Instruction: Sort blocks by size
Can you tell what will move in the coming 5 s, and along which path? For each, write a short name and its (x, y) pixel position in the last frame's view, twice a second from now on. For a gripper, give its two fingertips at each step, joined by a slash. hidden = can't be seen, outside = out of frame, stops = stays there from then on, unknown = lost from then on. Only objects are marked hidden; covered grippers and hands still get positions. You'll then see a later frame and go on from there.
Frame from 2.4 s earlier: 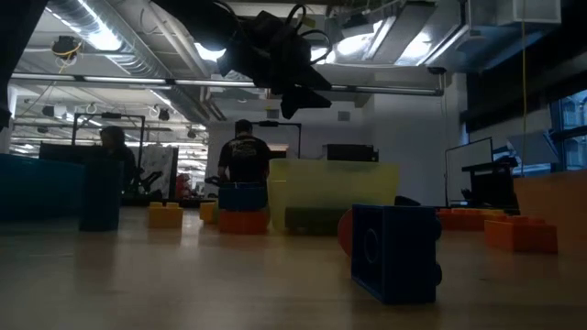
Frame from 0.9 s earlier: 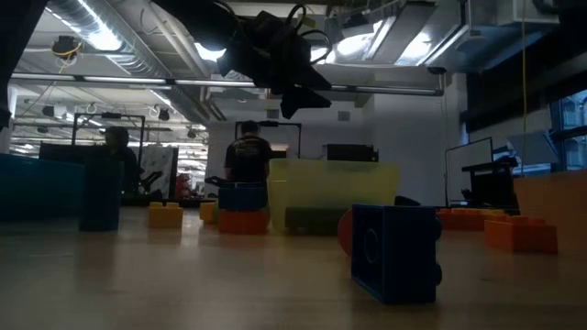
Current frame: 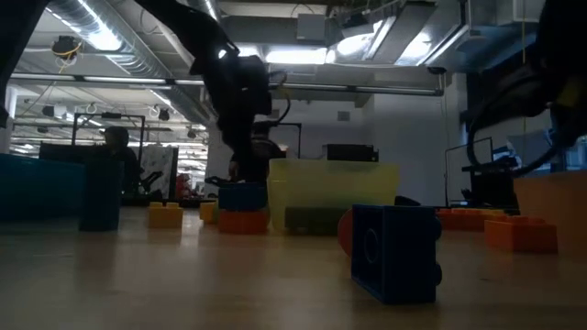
small red block: hidden hidden hidden hidden hidden hidden hidden hidden (280, 143) (326, 77) (333, 66)
robot's left gripper: (250, 164)/(251, 160) (229, 191)/(224, 189) (233, 200)/(230, 201) (232, 204)/(229, 205) (239, 202)/(236, 202) (245, 203)/(241, 204) (251, 210)/(245, 212) (247, 212)/(243, 214) (281, 144)/(279, 144) (331, 80)/(334, 79) (338, 68)/(341, 67)
robot's right gripper: outside/(578, 143) outside/(573, 144) outside/(571, 147) outside/(571, 147) outside/(571, 147) outside/(571, 147) outside/(570, 149) (564, 138)/(545, 123) (453, 50)/(465, 57) (386, 19)/(400, 39) (351, 38)/(364, 57)

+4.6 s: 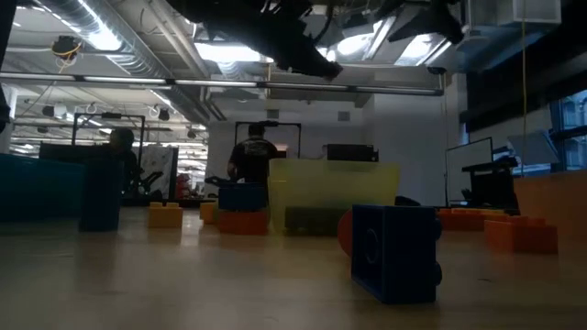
small red block: (332, 70) (334, 65) (335, 67) (339, 62) (340, 64) (422, 84) (523, 109) hidden hidden hidden hidden
robot's left gripper: (334, 75)/(337, 74) (338, 68)/(341, 67) (337, 71)/(340, 70) (342, 63)/(345, 63) (343, 63)/(345, 64) (333, 80)/(336, 80) (318, 98)/(321, 98) (308, 108)/(313, 107) (291, 121)/(294, 121) (246, 178)/(245, 178) (256, 185)/(243, 187)
robot's right gripper: (377, 16)/(390, 36) (338, 37)/(351, 57) (335, 50)/(349, 66) (327, 54)/(342, 71) (329, 56)/(336, 65) (367, 96)/(375, 101) (516, 121)/(521, 120) (582, 142)/(583, 138) (585, 146)/(585, 139) (546, 131)/(541, 128) (507, 131)/(499, 131)

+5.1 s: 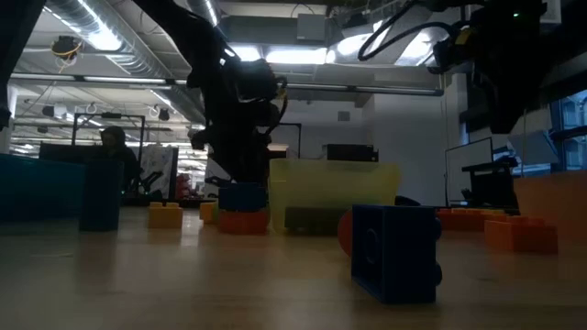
robot's left gripper: (258, 187)/(246, 189) (256, 211)/(244, 215) (251, 213)/(247, 214) (261, 200)/(255, 206) (233, 189)/(234, 192) (214, 192)/(223, 194) (210, 200)/(220, 202) (218, 200)/(225, 201) (223, 202)/(225, 202) (225, 202)/(225, 202) (232, 199)/(232, 199)
robot's right gripper: (507, 131)/(499, 131) (500, 130)/(494, 131) (486, 128)/(481, 130) stops

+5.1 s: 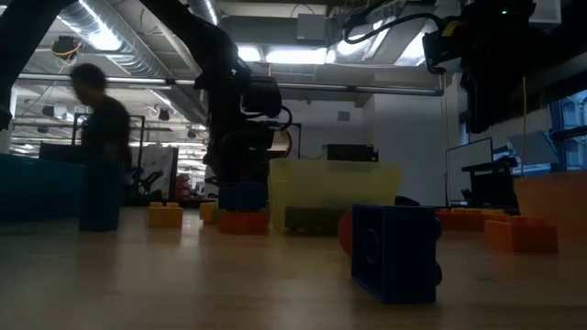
small green block: hidden hidden (307, 127) (321, 105) (334, 76) (335, 70) (352, 73) (435, 107) (501, 134) hidden hidden
robot's left gripper: (232, 199)/(232, 199) (253, 174)/(253, 174) (303, 131)/(303, 131) (319, 116)/(319, 116) (337, 78)/(337, 78) (342, 66)/(342, 66) (344, 70)/(344, 70) (345, 89)/(345, 89) (330, 120)/(330, 120) (308, 137)/(308, 137) (288, 118)/(288, 118)
robot's right gripper: (482, 128)/(478, 130) (486, 128)/(477, 130) (429, 118)/(422, 113) (355, 61)/(345, 54) (345, 51)/(331, 39) (335, 65)/(322, 52) (338, 70)/(332, 65) (385, 111)/(377, 108) (525, 141)/(513, 139) outside outside

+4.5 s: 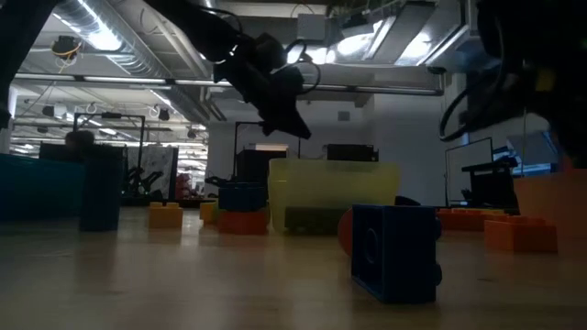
long red block: hidden hidden hidden hidden hidden hidden (405, 131) (377, 133) (329, 137) (311, 131) (315, 134)
robot's left gripper: (308, 137)/(308, 137) (288, 118)/(288, 118) (239, 115)/(239, 115) (209, 108)/(209, 108) (200, 114)/(200, 114) (200, 114)/(200, 114) (200, 114)/(200, 114) (200, 112)/(200, 112) (221, 84)/(221, 84) (265, 62)/(265, 62) (309, 93)/(309, 93)
robot's right gripper: outside outside outside outside outside outside (484, 129)/(489, 131) (343, 139)/(341, 138) (317, 137)/(317, 136) (295, 123)/(298, 124) (290, 119)/(293, 120)

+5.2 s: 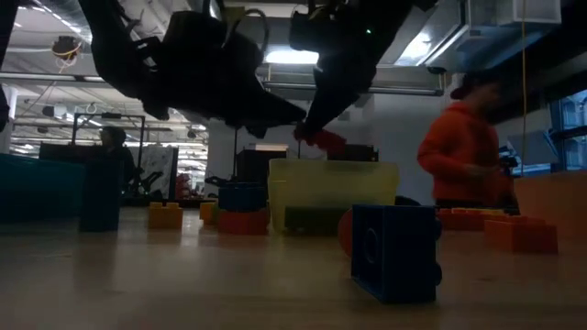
long orange block: (457, 220) (457, 220) (457, 220) (457, 220) (457, 220) (457, 220) (431, 194) (400, 162) (381, 142) hidden hidden
robot's left gripper: (305, 118)/(305, 118) (298, 145)/(298, 145) (300, 122)/(300, 122) (296, 107)/(296, 107) (222, 91)/(222, 91) (193, 74)/(193, 74) (191, 78)/(191, 78) (191, 78)/(191, 78) (191, 78)/(191, 78) (190, 86)/(190, 86) (190, 87)/(190, 87)
robot's right gripper: (303, 128)/(305, 128) (314, 109)/(315, 110) (390, 121)/(389, 121) (389, 121)/(389, 120) (434, 155)/(430, 152) (439, 207)/(433, 201) (443, 222)/(439, 220) (420, 177)/(417, 178) (329, 124)/(332, 132) (372, 129)/(385, 141) (416, 157)/(428, 159)

